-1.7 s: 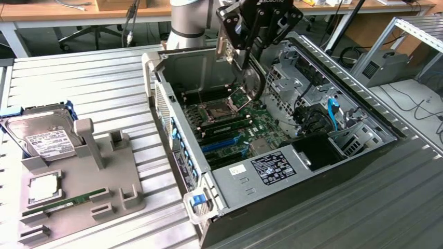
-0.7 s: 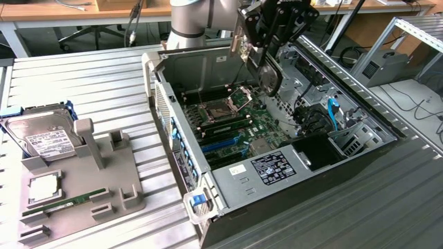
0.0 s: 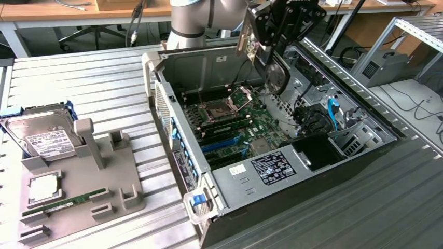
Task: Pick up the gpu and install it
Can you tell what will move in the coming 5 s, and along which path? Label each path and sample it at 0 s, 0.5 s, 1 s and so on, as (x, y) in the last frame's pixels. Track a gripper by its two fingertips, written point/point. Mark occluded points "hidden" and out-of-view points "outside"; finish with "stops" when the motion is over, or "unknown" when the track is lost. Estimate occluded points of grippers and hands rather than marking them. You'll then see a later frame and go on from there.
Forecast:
graphics card with black fan: (265, 58) (266, 58) (267, 57) (270, 57) (272, 56) (274, 56) (274, 55) (274, 55) (276, 55) stops
black robot gripper: (268, 64)/(277, 60) (269, 63)/(278, 60) (270, 63)/(279, 59) (272, 63)/(281, 59) (275, 62)/(284, 59) (277, 62)/(285, 58) (278, 62)/(286, 58) (278, 62)/(286, 58) (280, 61)/(288, 58) (282, 61)/(289, 57) (283, 60)/(291, 57)

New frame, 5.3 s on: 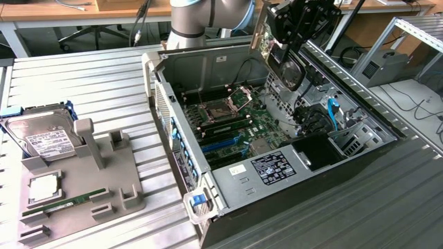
graphics card with black fan: (279, 55) (280, 54) (282, 54) (284, 53) (286, 53) stops
black robot gripper: (283, 60)/(291, 57) (284, 60)/(292, 56) (286, 59)/(294, 56) (289, 59)/(296, 56) (291, 59)/(298, 56) stops

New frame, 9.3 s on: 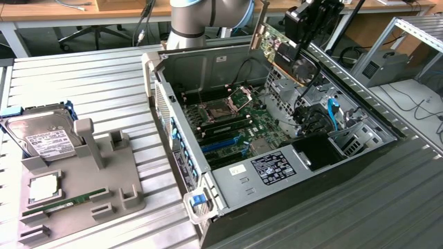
graphics card with black fan: (286, 53) (285, 54) (283, 54) (282, 55) (281, 55) (280, 56) (279, 56) (278, 57) stops

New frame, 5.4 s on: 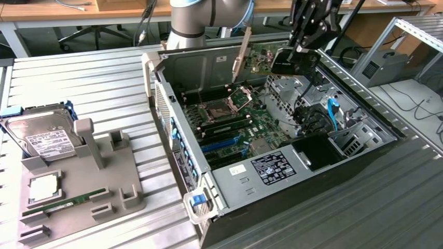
graphics card with black fan: (276, 59) (276, 61) (276, 62) (276, 63) (277, 63) (277, 63) (276, 63) (276, 62) (274, 64) (272, 66) (271, 70)
black robot gripper: (292, 60)/(291, 55) (292, 61)/(290, 55) (292, 61)/(288, 56) (291, 62)/(288, 56) (291, 62)/(287, 57) (291, 62)/(287, 57) (291, 62)/(287, 56) (291, 62)/(287, 56) (289, 63)/(285, 58) (287, 66)/(283, 60) (285, 69)/(281, 63)

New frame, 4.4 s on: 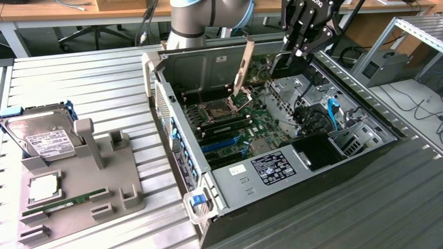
graphics card with black fan: (273, 66) (271, 69) (269, 72) (268, 76) (266, 79) (266, 79) (266, 79) (265, 79) (264, 80) (262, 82) (261, 83)
black robot gripper: (287, 65)/(284, 59) (285, 68)/(282, 63) (283, 71)/(280, 66) (282, 74)/(278, 69) (280, 77)/(276, 72) (280, 77)/(276, 72) (280, 77)/(276, 72) (279, 78)/(276, 72) (278, 79)/(274, 73) (276, 81)/(273, 75) (275, 83)/(272, 77)

